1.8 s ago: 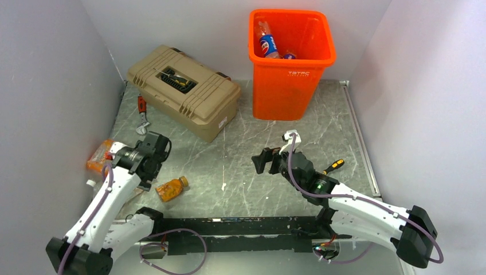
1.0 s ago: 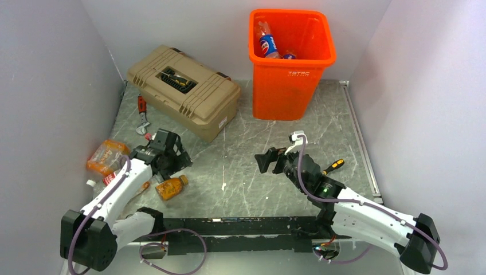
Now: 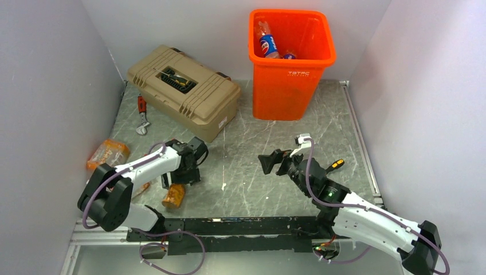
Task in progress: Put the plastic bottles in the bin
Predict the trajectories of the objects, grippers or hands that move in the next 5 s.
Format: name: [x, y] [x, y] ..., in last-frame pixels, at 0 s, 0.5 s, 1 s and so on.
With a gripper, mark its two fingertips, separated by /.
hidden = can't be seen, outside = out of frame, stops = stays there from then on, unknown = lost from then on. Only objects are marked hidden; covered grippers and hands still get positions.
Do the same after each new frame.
small orange juice bottle: [175, 193] [188, 194] [200, 174] [211, 139] [220, 117] [226, 116] [227, 121] [226, 124] [259, 119] [302, 44] [305, 22]
robot's left gripper: [168, 188]/[190, 184] [183, 190]/[201, 188] [193, 188]/[206, 187] [214, 140]/[228, 143] [222, 106]/[230, 108] [229, 104]/[232, 107] [233, 111]/[236, 115] [232, 112]/[236, 117] [196, 97]/[213, 108] [157, 123]/[182, 124] [154, 121]/[179, 122]
robot's right gripper: [259, 155]/[279, 151] [261, 156]/[280, 153] [264, 161]/[284, 159] [259, 159]/[279, 154] [244, 151]/[259, 140] [227, 131]/[243, 118] [217, 129]/[234, 117] [218, 130]/[230, 121] [250, 124]/[265, 116] [289, 51]/[310, 53] [292, 23]/[310, 27]

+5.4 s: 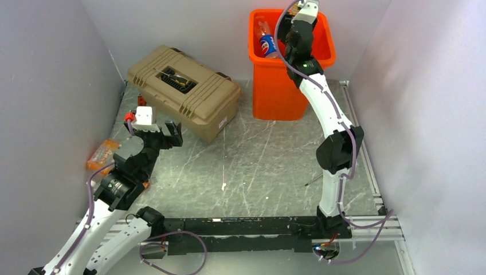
small orange juice bottle: [293, 20] [296, 44] hidden [305, 51] stops
Pepsi bottle with blue label: [267, 43] [270, 45] [283, 57] stops
robot's left gripper: [155, 121]/[180, 122] [156, 121]/[181, 122] [154, 121]/[180, 122] [149, 123]/[175, 121] [139, 155]/[160, 142] [141, 196]/[146, 172] [136, 200]/[133, 177] [133, 204]/[128, 181] [130, 210]/[125, 187] [131, 208]/[122, 186] [127, 201]/[119, 182]
robot's right gripper: [284, 24]/[300, 27] [284, 23]/[307, 29] [258, 12]/[287, 13] [231, 115]/[250, 105] [245, 158]/[261, 151] [241, 164]/[257, 156] [238, 169]/[252, 160] [229, 174]/[244, 164] [233, 170]/[248, 158] [240, 171]/[255, 159] [242, 171]/[257, 160]

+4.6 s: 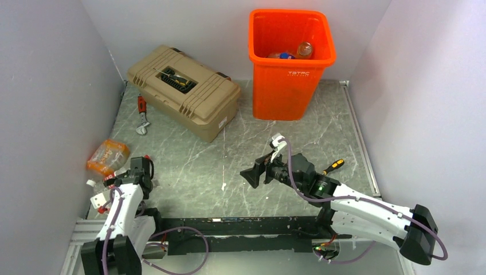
slim crushed orange-label bottle: [131, 194] [128, 190] [128, 187] [130, 152] [151, 110] [190, 105] [209, 115] [213, 128] [217, 134] stops
robot's left gripper: [130, 205]/[121, 184] [127, 198]/[119, 181] [127, 191]/[123, 181] [121, 167]/[120, 157] [154, 99]/[161, 94] [194, 105]/[200, 110] [208, 116]/[210, 123] [214, 127]/[215, 136] [215, 131]/[216, 140] stops
robot's right gripper: [241, 172]/[255, 160] [242, 172]/[258, 160] [243, 173]/[258, 161] [241, 175]/[256, 163] [245, 170]/[261, 160] [248, 167]/[266, 158] [239, 152]/[255, 141] [221, 121]/[238, 104] [208, 130]/[222, 113] [205, 122]/[213, 113] [206, 124]/[211, 117]

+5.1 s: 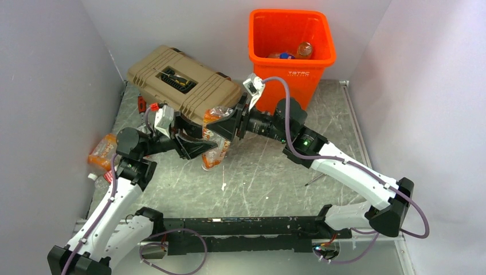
slim crushed orange-label bottle: [217, 137] [217, 137] [220, 133] [247, 97] [309, 21] [296, 35] [292, 42] [288, 48] stops
robot's left gripper: [215, 133]/[217, 143] [215, 132]/[217, 142] [215, 133]/[217, 142] [202, 118]/[212, 137] [193, 115]/[207, 129] [192, 115]/[207, 127] [193, 115]/[207, 127] [193, 116]/[208, 127] [161, 117]/[184, 113] [135, 131]/[157, 119] [128, 170]/[135, 148]
robot's right gripper: [207, 124]/[212, 117] [207, 129]/[218, 115] [210, 125]/[212, 122] [248, 81]/[252, 78] outside [298, 17]/[303, 18] [278, 26]/[297, 32] [274, 11]/[298, 18] [248, 76]/[272, 71] [237, 152]/[254, 144] [238, 159]/[253, 150]

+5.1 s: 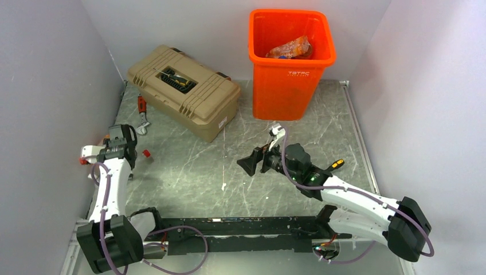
clear bottle with red label and cap: [122, 170] [122, 170] [122, 170] [123, 169] [130, 167] [151, 128] [177, 101] [200, 110] stops
robot's left gripper: [125, 174]/[127, 151] [129, 188]/[123, 166] [126, 185]/[117, 166] [126, 180]/[119, 165] [130, 177]/[127, 164] [137, 140]/[140, 128] [181, 95]/[187, 95] [204, 107]/[205, 114] [205, 111]/[206, 120] stops
robot's right gripper: [238, 161]/[253, 152] [239, 161]/[254, 152] [240, 161]/[255, 152] [241, 160]/[256, 151] [241, 161]/[256, 152] [241, 161]/[256, 152] [243, 160]/[258, 151] [226, 156]/[237, 146] [202, 149]/[216, 135] [197, 147]/[207, 136] [197, 146]/[203, 140]

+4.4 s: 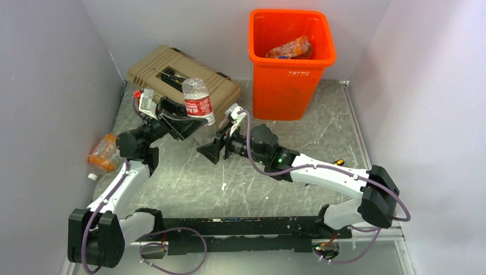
clear bottle with red label and cap: [200, 114] [200, 114] [200, 114] [200, 114] [200, 113] [199, 118] [197, 125] [198, 123] [197, 124] [218, 100] [301, 36]
robot's left gripper: [205, 111]/[206, 119] [204, 110]/[206, 118] [204, 110]/[206, 118] [205, 110]/[206, 118] [205, 110]/[206, 117] [203, 107]/[206, 121] [203, 108]/[206, 117] [205, 109]/[206, 115] [204, 108]/[206, 114] [199, 105]/[205, 118] [189, 104]/[200, 108]
robot's right gripper: [198, 148]/[209, 136] [197, 146]/[203, 139] [196, 150]/[208, 135] [199, 147]/[211, 134] [198, 145]/[204, 138] [203, 146]/[209, 139] [206, 156]/[212, 148] [204, 159]/[215, 144] [207, 153]/[214, 145] [218, 146]/[224, 140] [284, 56]/[293, 57]

